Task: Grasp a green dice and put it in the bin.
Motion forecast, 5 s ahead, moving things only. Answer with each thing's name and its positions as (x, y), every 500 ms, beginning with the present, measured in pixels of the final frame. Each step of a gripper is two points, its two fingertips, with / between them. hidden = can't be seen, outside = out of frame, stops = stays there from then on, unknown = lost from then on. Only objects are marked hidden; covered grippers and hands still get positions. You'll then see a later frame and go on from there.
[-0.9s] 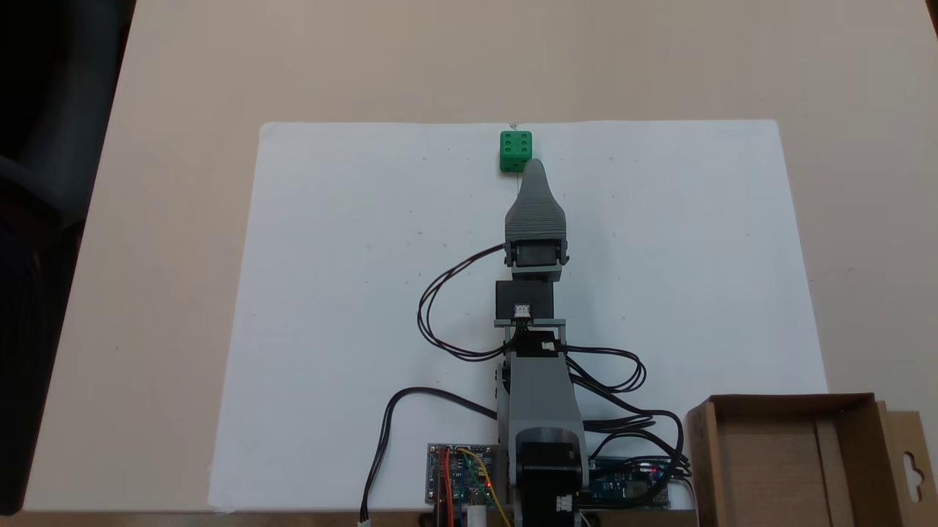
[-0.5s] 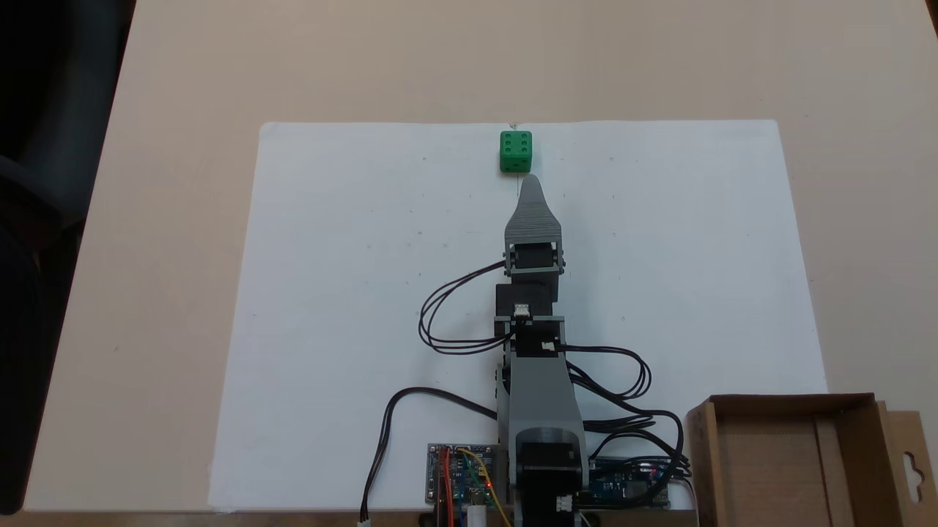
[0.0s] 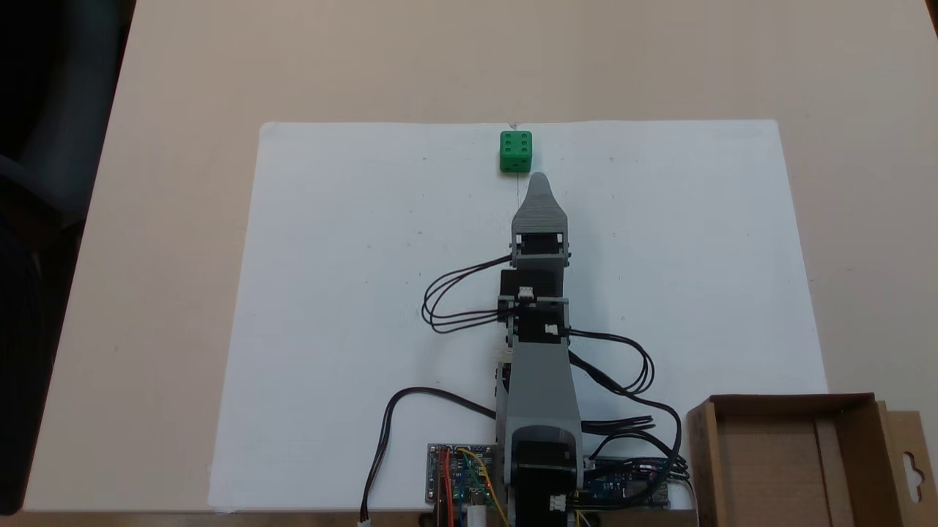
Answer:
gripper: (545, 145)/(536, 169) (560, 68)/(549, 115) (529, 43)/(528, 99) (521, 32)/(522, 84) (501, 34)/(506, 84) (500, 46)/(505, 95) (504, 59)/(509, 106) (505, 67)/(509, 113) (505, 74)/(509, 115) (515, 87)/(517, 111) (584, 48)/(581, 74)

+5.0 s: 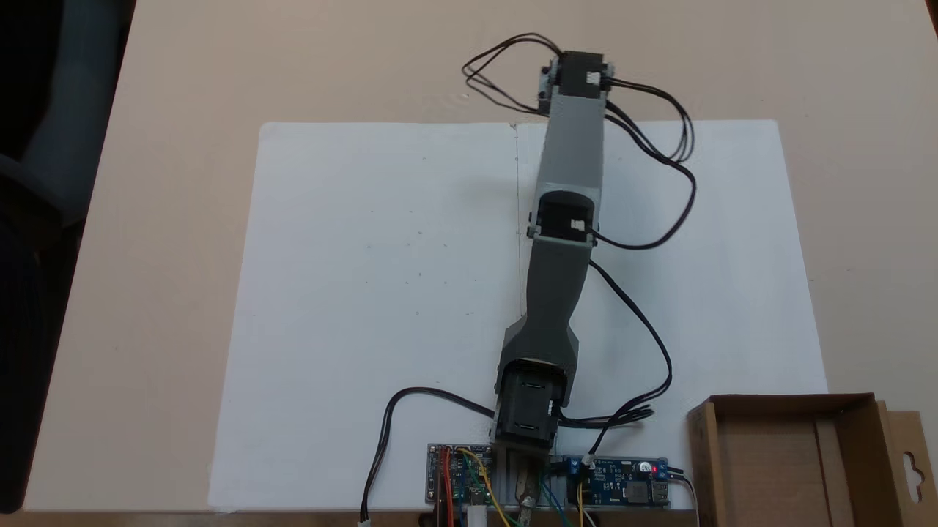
green dice: hidden hidden hidden hidden (827, 470) (825, 483) (824, 490) stops
gripper: (584, 48)/(581, 74) (887, 128)/(857, 154) outside outside/(916, 480) outside/(890, 477) outside outside/(816, 29) (556, 35)/(558, 90) (528, 97)/(529, 142) (536, 139)/(530, 172) (538, 167)/(531, 187)

